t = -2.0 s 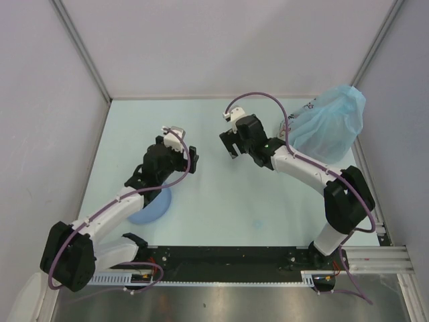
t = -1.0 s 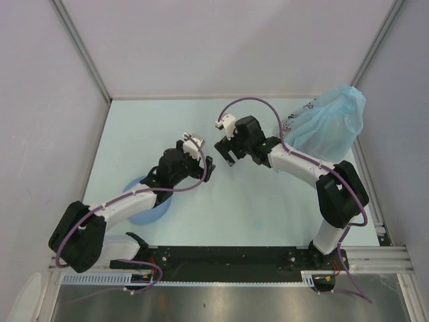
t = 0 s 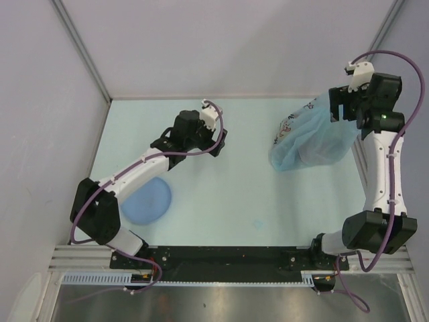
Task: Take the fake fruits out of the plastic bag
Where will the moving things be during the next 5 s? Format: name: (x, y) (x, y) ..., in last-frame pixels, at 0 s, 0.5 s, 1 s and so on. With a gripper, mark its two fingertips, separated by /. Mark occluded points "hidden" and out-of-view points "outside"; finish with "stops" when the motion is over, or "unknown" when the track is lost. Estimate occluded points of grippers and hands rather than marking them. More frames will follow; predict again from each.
light blue plastic bag: (318, 132) (318, 132) (304, 130) (241, 122) (219, 117) stops
blue plate: (146, 200) (146, 200) (146, 200) (146, 200) (146, 200) (151, 200) (188, 196) (217, 204) (224, 208) (227, 210) (227, 210)
bunch of small red fruits: hidden hidden (316, 152) (248, 143) (227, 141) (227, 141) (227, 141) (227, 141) hidden (227, 141) (227, 141)
robot's left gripper: (205, 131)/(224, 144) (202, 133)/(221, 145) (179, 131)/(200, 139) (123, 155)/(146, 157) (120, 181)/(141, 185) (133, 184)/(140, 186) (177, 178)/(179, 180) (219, 182)/(220, 183) (229, 183)/(230, 185) (221, 103)/(236, 116) (187, 51)/(207, 55)
robot's right gripper: (332, 110)/(358, 104) (334, 110)/(358, 111) (312, 105)/(315, 105) (235, 93)/(235, 93) (227, 105)/(246, 98) (226, 104)/(246, 94) (236, 111)/(257, 100) (259, 101)/(281, 94) (259, 103)/(281, 96) (265, 99)/(288, 94) (260, 99)/(282, 94)

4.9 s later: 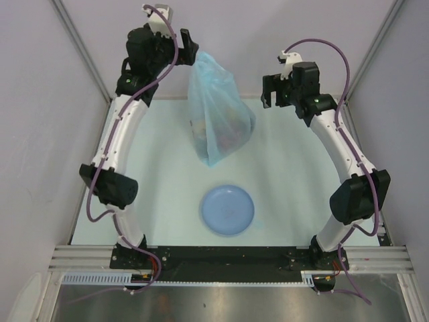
light blue plastic bag: (219, 115) (221, 119) (207, 131) (200, 131) (196, 133) (202, 114) (213, 90) (224, 107) (227, 123) stops
bunch of small red fruits: (227, 141) (227, 141) hidden hidden hidden hidden hidden (225, 127) stops
robot's left gripper: (176, 42)/(199, 46) (204, 88)/(205, 88) (176, 118)/(181, 120) (173, 132)/(174, 133) (172, 140)/(172, 140) (175, 118)/(175, 118) (185, 39)/(185, 39) (185, 132)/(191, 135) (182, 115)/(200, 124) (201, 118)/(214, 133) (207, 128)/(212, 133)
robot's right gripper: (262, 98)/(285, 93) (260, 98)/(282, 93) (222, 84)/(243, 74) (184, 91)/(202, 80) (166, 116)/(180, 107) (194, 82)/(194, 82) (241, 30)/(241, 30) (251, 130)/(256, 128) (251, 117)/(268, 112) (263, 104)/(279, 104) (250, 111)/(265, 112)

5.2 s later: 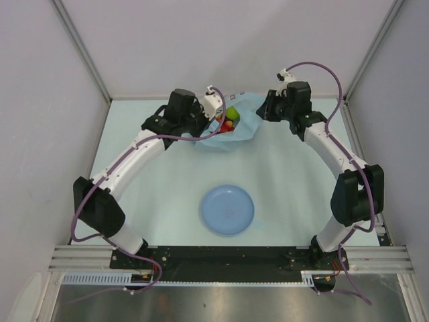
light blue plastic bag: (227, 123) (228, 106) (232, 101) (234, 120) (230, 121) (230, 127) (229, 132) (235, 127) (236, 127) (238, 127) (240, 129)
green apple: (231, 113) hidden hidden (241, 116) (240, 119) (241, 122) hidden (242, 119) (241, 121) hidden (235, 113)
dark maroon fruit: hidden hidden hidden (245, 127) hidden hidden hidden (245, 131) (245, 131) hidden (245, 136)
yellow pear: hidden hidden hidden (251, 116) hidden hidden hidden (229, 115) (229, 116) hidden (225, 117)
robot's left gripper: (208, 127)/(208, 127) (198, 49)/(198, 49) (198, 91)/(198, 91) (202, 134)/(202, 134) (202, 134)/(202, 134) (200, 137)/(200, 137) (199, 145)/(199, 145) (205, 139)/(205, 139) (208, 139)/(208, 139) (209, 139)/(209, 139) (211, 140)/(211, 140)
robot's right gripper: (257, 112)/(260, 112) (267, 47)/(267, 47) (280, 72)/(280, 72) (269, 124)/(285, 116) (237, 115)/(240, 113) (243, 152)/(244, 151) (233, 125)/(235, 124) (235, 107)/(250, 101) (233, 119)/(250, 112) (240, 121)/(253, 115) (232, 114)/(244, 107)

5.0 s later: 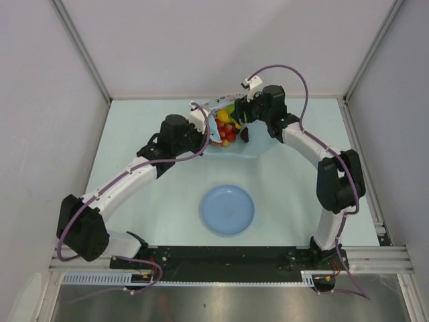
light blue plastic bag: (239, 128) (245, 135) (243, 145) (242, 146) (241, 149) (242, 150) (242, 150) (241, 149) (241, 148) stops
green apple: (235, 111) (237, 130) (249, 149) (249, 158) (249, 158) (251, 159) (250, 156) (239, 155) (224, 197) (214, 213) (218, 211)
dark maroon fruit: (245, 135) (247, 142) hidden hidden hidden hidden hidden hidden (249, 143) stops
bunch of small red fruits: (225, 134) (221, 136) hidden (228, 141) (225, 143) (225, 143) (226, 142) (228, 140) (226, 140) stops
yellow pear: (225, 116) (228, 121) hidden (243, 135) hidden hidden hidden (241, 132) (243, 134) stops
robot's left gripper: (211, 140)/(211, 140) (211, 127)/(211, 127) (201, 159)/(201, 159) (212, 145)/(212, 145) (214, 147)/(214, 147) (214, 148)/(214, 148) (214, 148)/(214, 148) (214, 151)/(214, 151) (210, 155)/(210, 155) (204, 158)/(204, 158) (205, 159)/(205, 159)
robot's right gripper: (233, 114)/(245, 107) (236, 132)/(246, 125) (246, 151)/(257, 146) (247, 149)/(258, 138) (235, 159)/(242, 144) (242, 160)/(251, 143) (250, 161)/(257, 149) (232, 161)/(238, 148) (220, 201)/(223, 192) (209, 214)/(214, 208) (206, 211)/(214, 205)

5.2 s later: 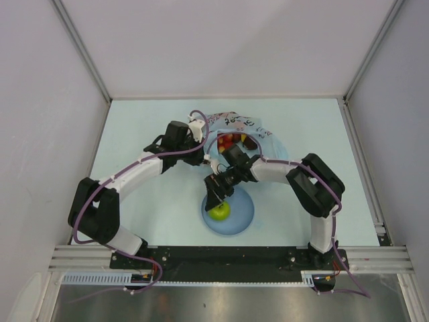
light blue plastic bag: (243, 146) (242, 147) (241, 148) (243, 143) (246, 137) (244, 141) stops
dark maroon fruit: (250, 143) hidden hidden hidden (252, 140) hidden hidden hidden (252, 168) (241, 196) (235, 195)
robot's left gripper: (206, 159)/(206, 159) (206, 158)/(206, 158) (206, 156)/(206, 156) (202, 155)/(202, 155) (215, 156)/(215, 156) (214, 160)/(214, 160) (213, 161)/(213, 161) (212, 162)/(212, 162) (207, 160)/(207, 160) stops
robot's right gripper: (206, 209)/(214, 202) (207, 199)/(214, 188) (229, 164)/(235, 158) (248, 150)/(254, 147) (262, 134)/(270, 131) (237, 142)/(253, 135) (246, 143)/(261, 135) (246, 138)/(257, 131) (249, 167)/(259, 157) (238, 199)/(243, 186) (230, 202)/(233, 189)

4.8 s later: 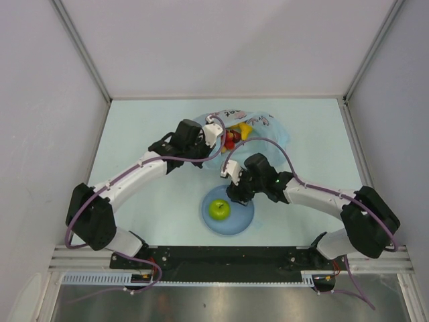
light blue plastic bag: (244, 141) (244, 141) (241, 141) (233, 142) (234, 142) (240, 142) (248, 142) (253, 140) (252, 135) (252, 133) (247, 136)
yellow pear: (245, 130) (245, 130) (246, 132) hidden (245, 135) (246, 137) (246, 139) (246, 139) (248, 134) (245, 131) (244, 134)
robot's left gripper: (207, 157)/(207, 157) (207, 158)/(207, 158) (205, 163)/(205, 163) (186, 165)/(186, 165) (196, 155)/(196, 155) (201, 147)/(201, 147) (207, 144)/(207, 144) (219, 149)/(219, 149) (216, 135)/(216, 135) (215, 142)/(215, 142) (212, 154)/(212, 154)
robot's right gripper: (232, 199)/(236, 186) (229, 205)/(233, 184) (236, 183)/(230, 159) (251, 178)/(231, 165) (251, 171)/(231, 158) (236, 119)/(245, 103) (265, 128)/(272, 125) (280, 120)/(290, 117) (251, 147)/(257, 143) (247, 140)/(257, 136) (242, 134)/(255, 130)

